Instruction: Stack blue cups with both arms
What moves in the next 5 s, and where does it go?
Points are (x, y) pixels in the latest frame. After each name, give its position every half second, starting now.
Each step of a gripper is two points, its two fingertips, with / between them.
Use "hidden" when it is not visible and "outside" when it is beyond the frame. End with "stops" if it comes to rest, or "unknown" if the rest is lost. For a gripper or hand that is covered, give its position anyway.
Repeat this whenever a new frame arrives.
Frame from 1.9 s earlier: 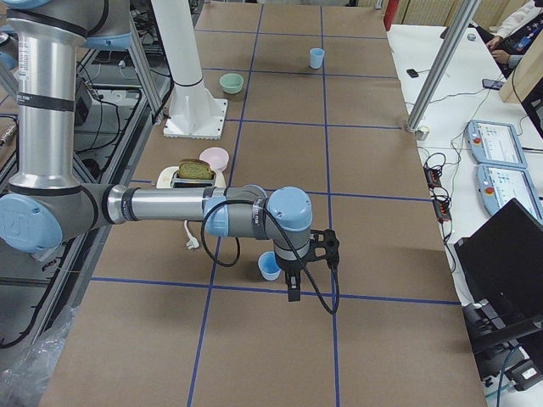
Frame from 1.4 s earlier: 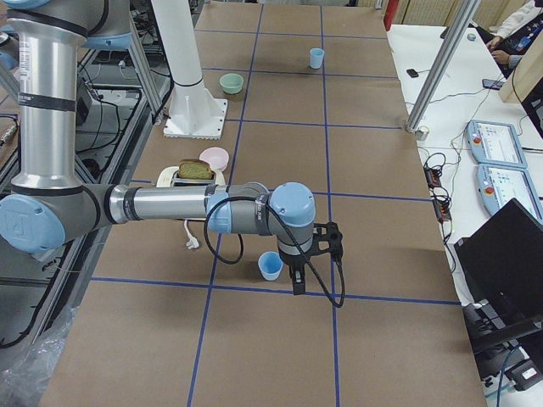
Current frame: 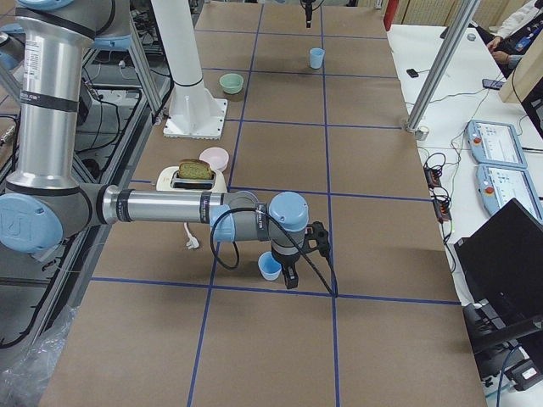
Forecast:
robot's left gripper: (307, 23)/(307, 28) (311, 32)/(312, 38) (311, 36)/(312, 43) (310, 43)/(310, 50) (310, 45)/(310, 51) (313, 44)/(312, 50) (315, 44)/(315, 49) (316, 46)/(316, 51) stops

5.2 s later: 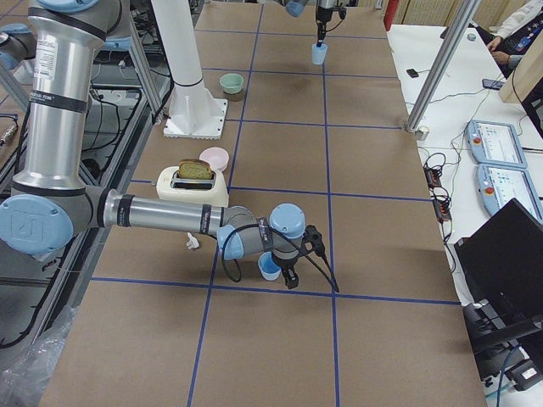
light blue cup: (270, 266) (270, 266) (270, 266) (271, 266) (273, 265) (280, 258) (290, 235) (303, 198) (317, 157) (307, 125) (299, 99)
light blue cup: (319, 53) (315, 67) (310, 81) (304, 92) (296, 100) (292, 107) (291, 111) (291, 114) hidden hidden (291, 114)
robot's left gripper: (317, 47)/(317, 47) (319, 54)/(319, 54) (312, 70)/(312, 70) (302, 85)/(302, 85) (295, 92)/(295, 93) (289, 99)/(289, 99) (289, 105)/(289, 105) (290, 105)/(290, 106) (294, 90)/(298, 96) (305, 66)/(308, 74) (317, 44)/(315, 52)
robot's right gripper: (279, 259)/(288, 283) (271, 266)/(281, 288) (269, 269)/(278, 289) (274, 271)/(279, 281) (279, 272)/(280, 273) (285, 265)/(286, 266) (299, 239)/(299, 240) (310, 209)/(311, 210) (325, 159)/(326, 160) (312, 119)/(312, 119) (304, 102)/(304, 102)

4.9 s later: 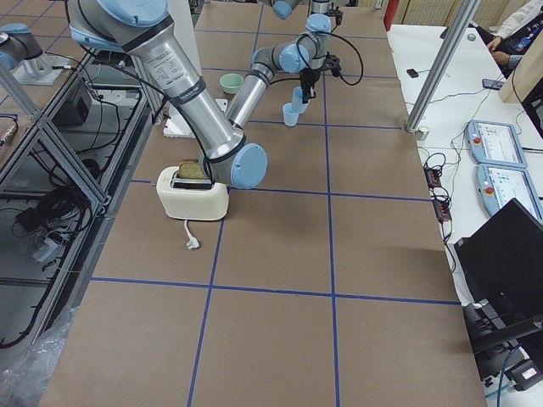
light blue cup: (300, 99) (296, 99) (292, 99) (289, 99) (288, 100) (289, 104) (290, 109) stops
robot's left gripper: (315, 48)/(314, 56) (320, 35)/(317, 44) (320, 35)/(317, 43) (320, 35)/(317, 44) (320, 35)/(317, 44) (320, 35)/(317, 44) (320, 35)/(317, 44) (320, 35)/(317, 43) (324, 28)/(321, 37) (329, 12)/(325, 20) outside
robot's right gripper: (304, 103)/(304, 104) (299, 99)/(299, 99) (293, 99)/(293, 100) (292, 102)/(292, 102) (290, 102)/(290, 103) (291, 101)/(291, 102) (292, 101)/(293, 102) (292, 96)/(296, 106) (309, 94)/(315, 108) (343, 109)/(348, 125) (358, 147)/(366, 166)

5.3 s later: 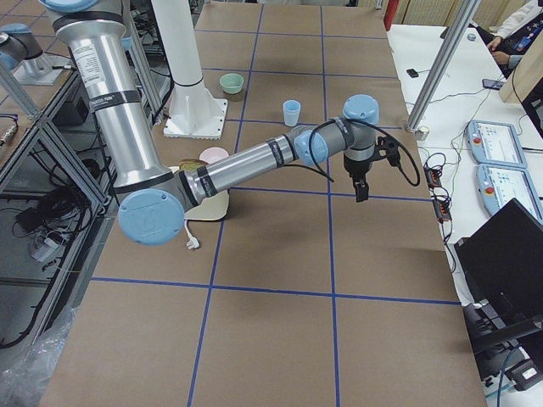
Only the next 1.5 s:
robot's right gripper: (353, 177)/(359, 199) (322, 230)/(328, 258) (307, 245)/(310, 273) (307, 245)/(310, 273)

